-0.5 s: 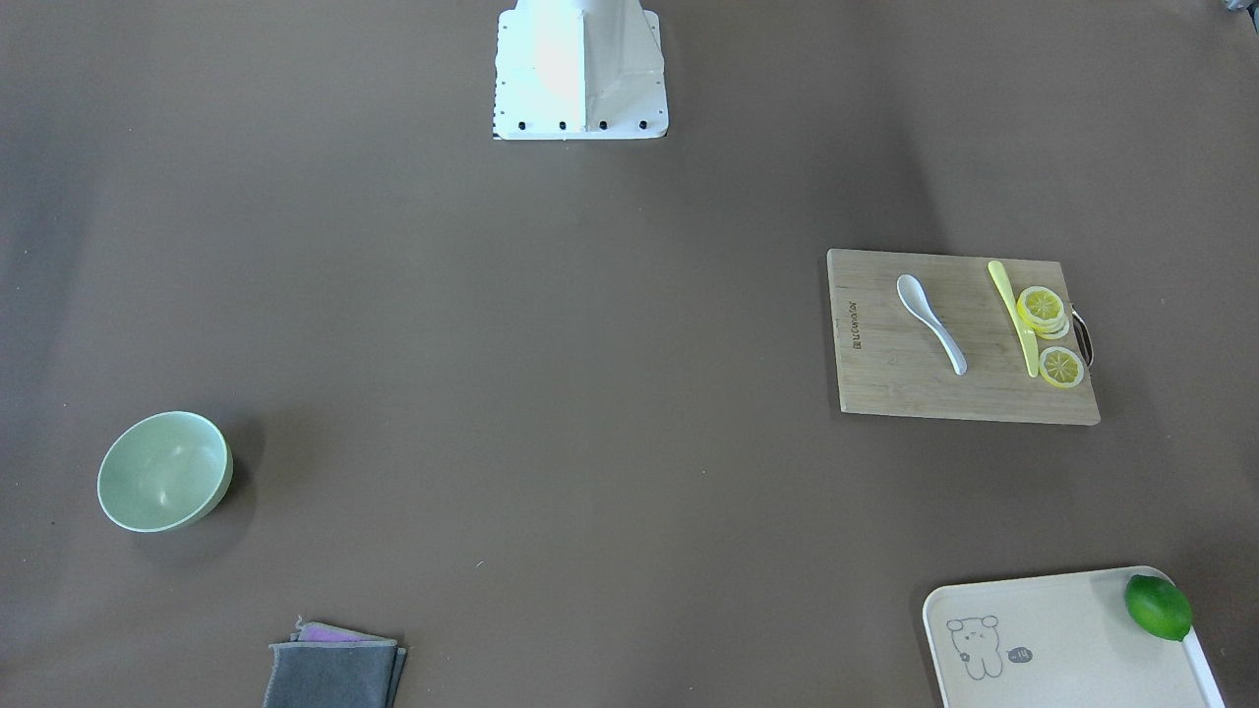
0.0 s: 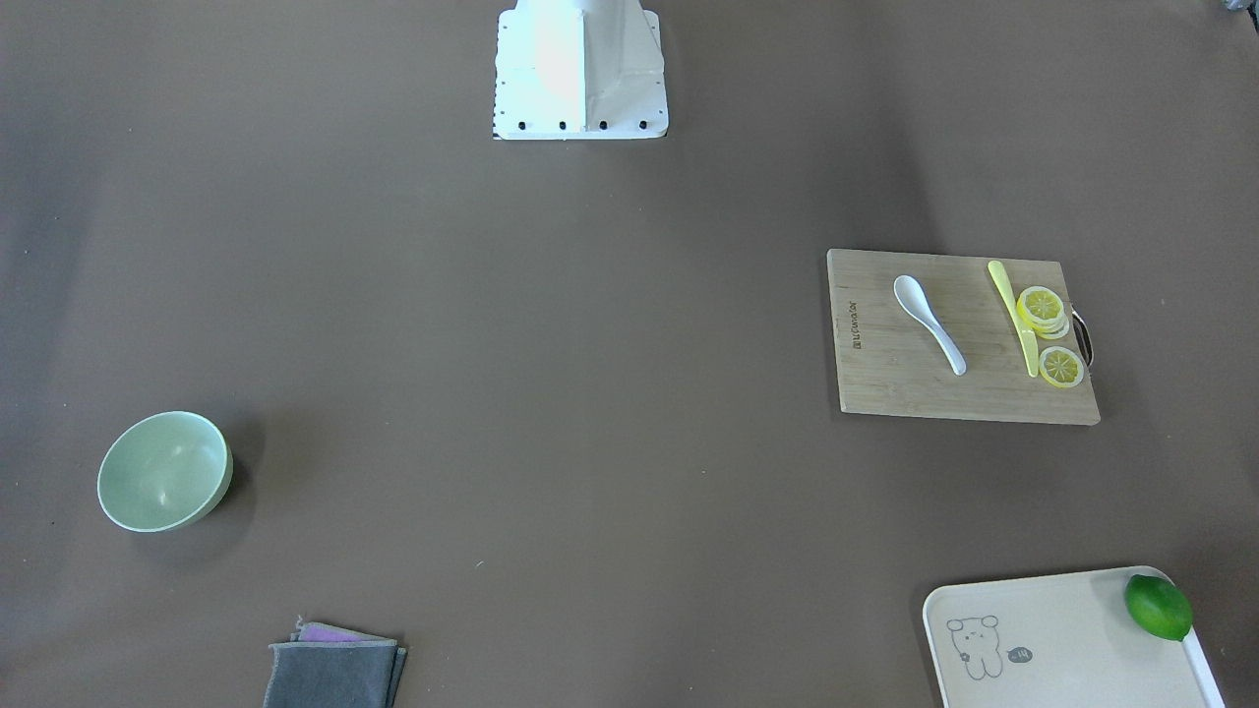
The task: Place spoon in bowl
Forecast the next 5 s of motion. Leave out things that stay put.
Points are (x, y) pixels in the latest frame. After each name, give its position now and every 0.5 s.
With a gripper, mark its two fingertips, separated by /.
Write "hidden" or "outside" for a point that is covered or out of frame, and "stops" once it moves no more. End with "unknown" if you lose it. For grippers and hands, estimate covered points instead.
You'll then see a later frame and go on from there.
light green bowl: (165, 472) (165, 472) (165, 472) (165, 472) (165, 472) (165, 472) (179, 470) (226, 463) (328, 424) (457, 370) (586, 315)
robot's left gripper: outside outside outside outside outside outside outside outside/(1257, 222) (1200, 273)/(1149, 277) (1083, 301)/(1040, 311) (1009, 305)/(971, 317)
robot's right gripper: outside outside outside outside outside (115, 451)/(44, 450) (150, 454)/(89, 453) (144, 457)/(140, 457) (345, 423)/(342, 423) (506, 342)/(503, 342) (550, 311)/(548, 310)

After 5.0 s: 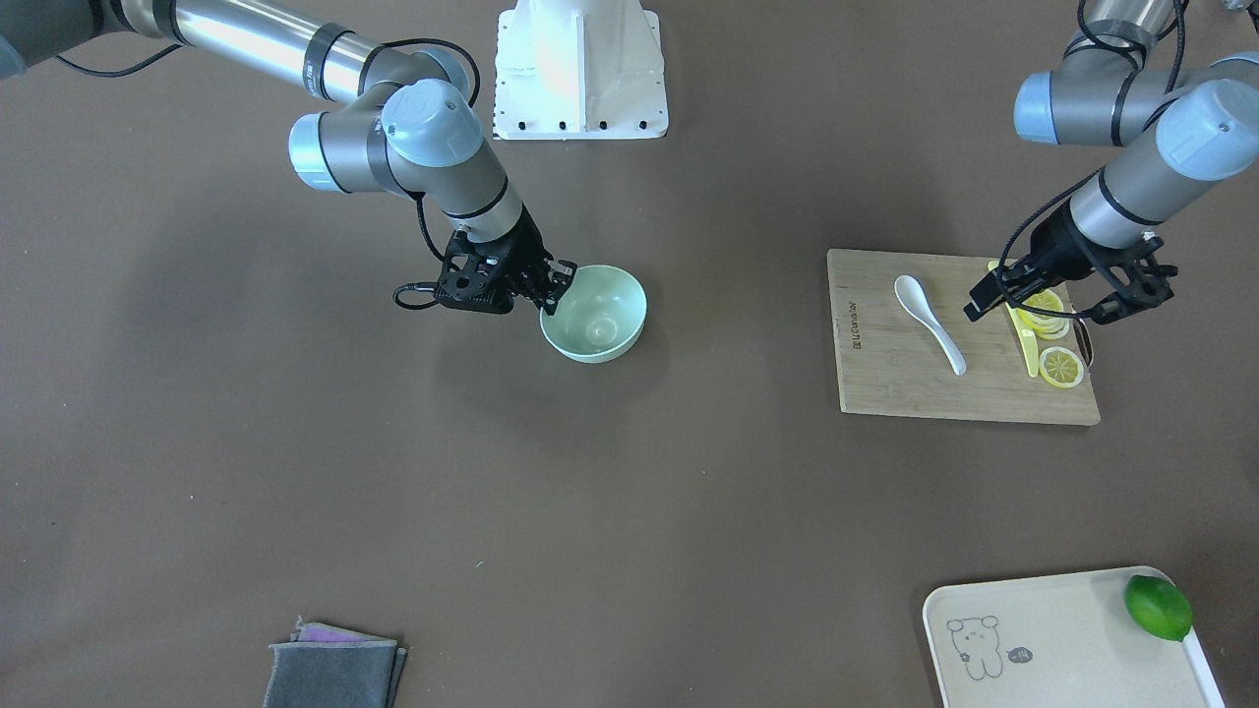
white spoon: (929, 321) (929, 321) (929, 321) (865, 313) (750, 298) (687, 302) (651, 316) (616, 330) stops
robot's left gripper: (1007, 305)/(969, 317) (967, 313)/(931, 325) (952, 333)/(920, 344) (931, 338)/(922, 341) (791, 327)/(781, 329) (647, 313)/(636, 314) (634, 316)/(595, 321) (771, 330)/(702, 331) (1112, 304)/(1030, 288) outside/(1232, 215) outside/(1247, 201)
robot's right gripper: (551, 310)/(549, 310) (564, 290)/(541, 288) (557, 268)/(495, 264) (539, 271)/(475, 267) (413, 284)/(346, 283) (327, 297)/(257, 297) (298, 283)/(229, 281) (220, 288)/(147, 289) (19, 256)/outside outside outside

